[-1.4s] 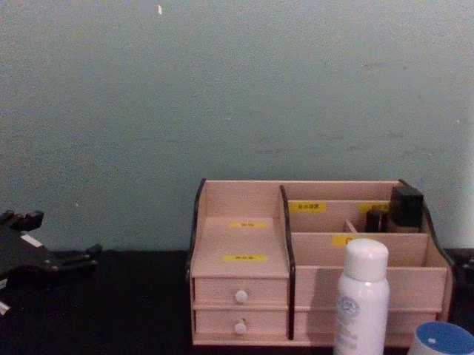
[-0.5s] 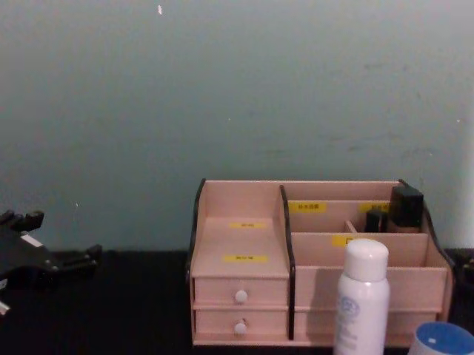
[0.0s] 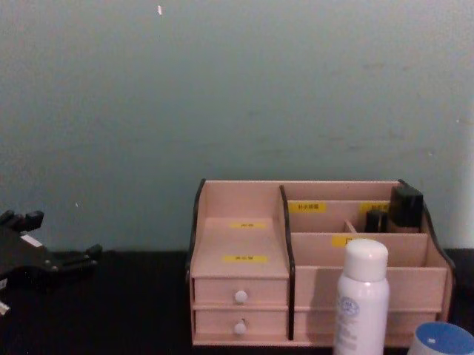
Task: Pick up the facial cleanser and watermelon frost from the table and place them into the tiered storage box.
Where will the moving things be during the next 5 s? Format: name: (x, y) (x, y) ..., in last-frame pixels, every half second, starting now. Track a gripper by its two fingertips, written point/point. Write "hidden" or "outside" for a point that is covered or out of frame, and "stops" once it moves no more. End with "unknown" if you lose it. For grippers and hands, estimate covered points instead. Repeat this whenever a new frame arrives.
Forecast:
white spray bottle: (362, 312) (362, 312) (362, 312) (362, 312) (362, 312) (362, 312) (363, 308) (364, 300) (365, 292) (358, 241) (351, 191)
robot's right gripper: outside (453, 280)/outside (389, 337)/(421, 294) (364, 340)/(397, 300) (346, 338)/(378, 299) (346, 337)/(378, 298) (351, 328)/(371, 304) (352, 327)/(371, 305) (360, 301)/(379, 280) (361, 192)/(383, 180) (346, 164)/(369, 154)

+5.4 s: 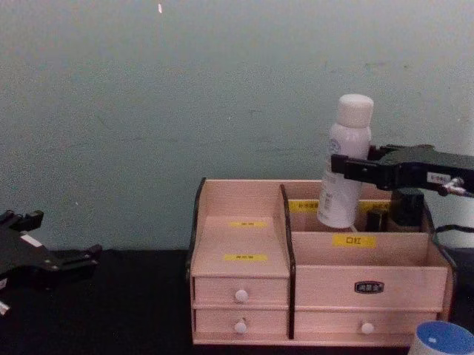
white spray bottle: (345, 161) (346, 167) (340, 169) (334, 176) (328, 183) (326, 191) (327, 198) (327, 199) (330, 205) (332, 209) (332, 209)
robot's right gripper: (338, 162)/(362, 152) (337, 167)/(361, 159) (331, 170)/(354, 161) (325, 169)/(347, 161) (318, 182)/(340, 174) (319, 194)/(341, 186) (320, 200)/(342, 192) (321, 201)/(343, 192) (314, 203)/(349, 190) (331, 178)/(370, 163) (382, 201)/(422, 183)

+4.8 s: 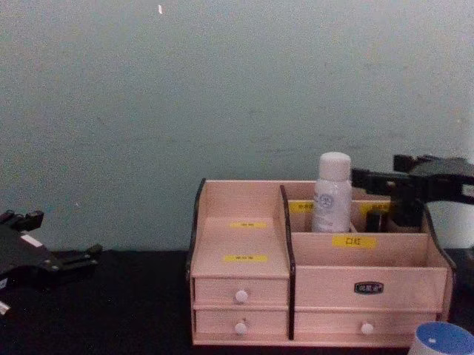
clear jar with blue lid: (440, 354) (440, 354) (440, 354) (440, 354) (440, 354) (440, 354) (440, 354) (440, 354) (440, 354) (436, 354) (408, 338)
robot's right gripper: (360, 179)/(400, 164) (426, 248)/(466, 226) (448, 316)/outside (440, 343)/outside (432, 354)/(470, 324) outside/(466, 330) outside/(467, 333) outside/(468, 333) outside/(461, 336) outside/(460, 336) (404, 336)/(427, 311)

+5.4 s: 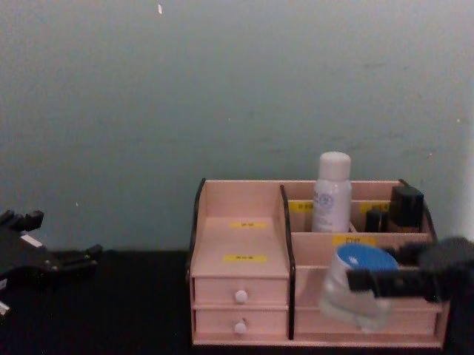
clear jar with blue lid: (359, 288) (298, 229) (262, 220) (244, 224) (240, 226) (239, 227) (238, 231) stops
robot's right gripper: (352, 277)/(375, 255) (289, 219)/(315, 202) (252, 210)/(279, 195) (236, 213)/(263, 198) (232, 219)/(258, 205) (232, 218)/(259, 205) (229, 219)/(262, 204) (228, 221)/(265, 202) (266, 200)/(303, 180) (394, 215)/(434, 192) outside

